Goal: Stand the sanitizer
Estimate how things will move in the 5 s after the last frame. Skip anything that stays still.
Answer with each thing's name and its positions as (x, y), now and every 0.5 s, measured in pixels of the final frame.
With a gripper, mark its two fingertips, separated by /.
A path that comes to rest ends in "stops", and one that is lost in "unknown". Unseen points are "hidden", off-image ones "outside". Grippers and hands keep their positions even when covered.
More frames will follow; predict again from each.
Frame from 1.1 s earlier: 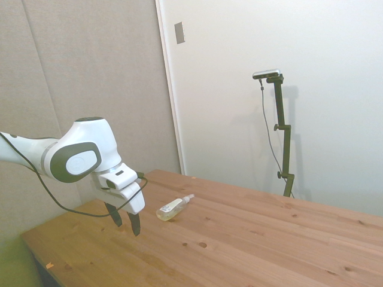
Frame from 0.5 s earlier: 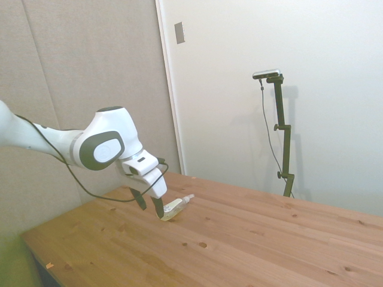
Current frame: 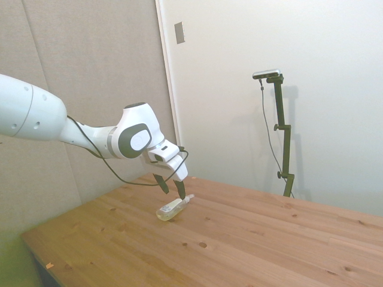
clear sanitizer bottle: (173, 209) (173, 209) (173, 209) (173, 209) (174, 209) (175, 210) (182, 197) (180, 190) (170, 197) (161, 204) (159, 206)
gripper: (184, 196)/(169, 191) (189, 194)/(176, 189) (196, 198)/(184, 194) (197, 201)/(184, 196) (195, 202)/(188, 199) (194, 201)/(190, 200) (193, 178)/(190, 177) (180, 171)/(177, 170) (161, 185)/(159, 184) (160, 185)/(157, 185) (161, 189)/(154, 186)

